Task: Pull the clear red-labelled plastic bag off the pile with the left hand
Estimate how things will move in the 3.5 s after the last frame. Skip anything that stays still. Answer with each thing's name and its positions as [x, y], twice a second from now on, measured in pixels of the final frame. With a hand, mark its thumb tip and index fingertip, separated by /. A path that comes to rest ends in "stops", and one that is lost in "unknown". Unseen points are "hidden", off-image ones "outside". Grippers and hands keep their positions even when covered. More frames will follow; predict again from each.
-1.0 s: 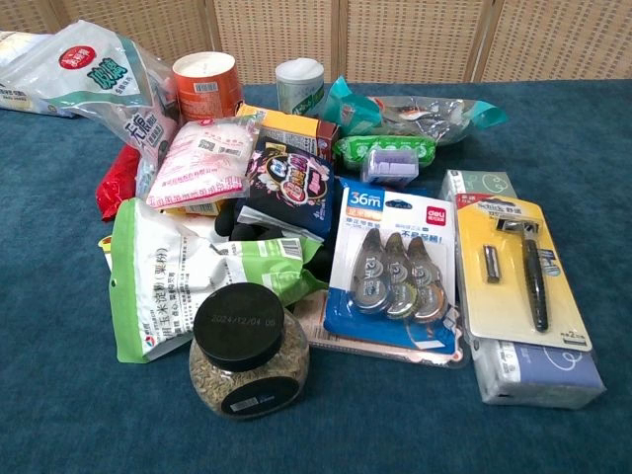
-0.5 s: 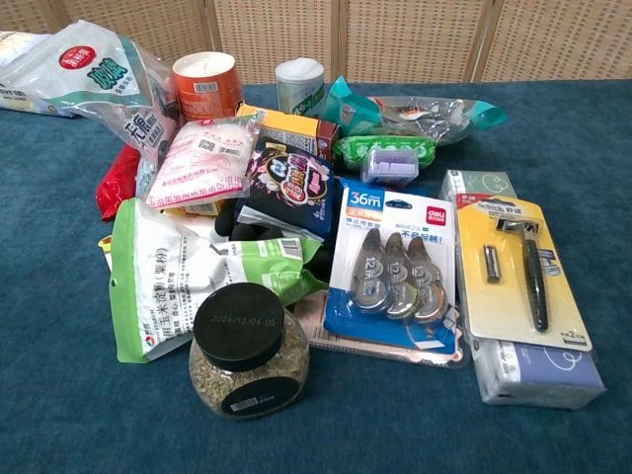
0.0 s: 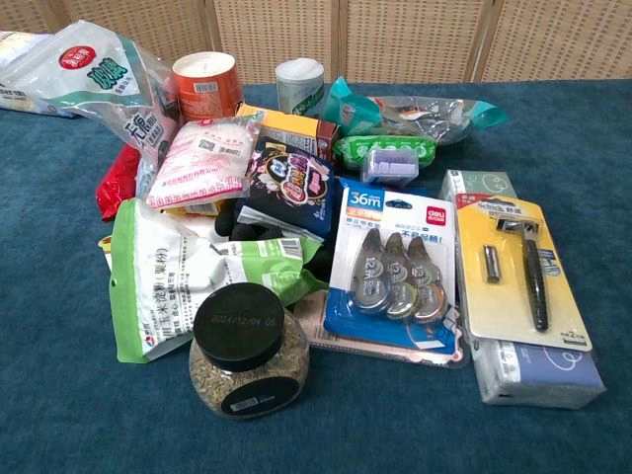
clear red-labelled plastic bag: [109, 94] [109, 94] [109, 94] [110, 94] [109, 106] [77, 79] [54, 47] hidden
red biscuit packet: [129, 170] [129, 170] [129, 170] [129, 170] [123, 165] [104, 165] [88, 163] [89, 162]
left robot hand: outside outside [24, 136]/[59, 21] [91, 137]/[131, 43] [92, 121]/[109, 82] outside outside outside

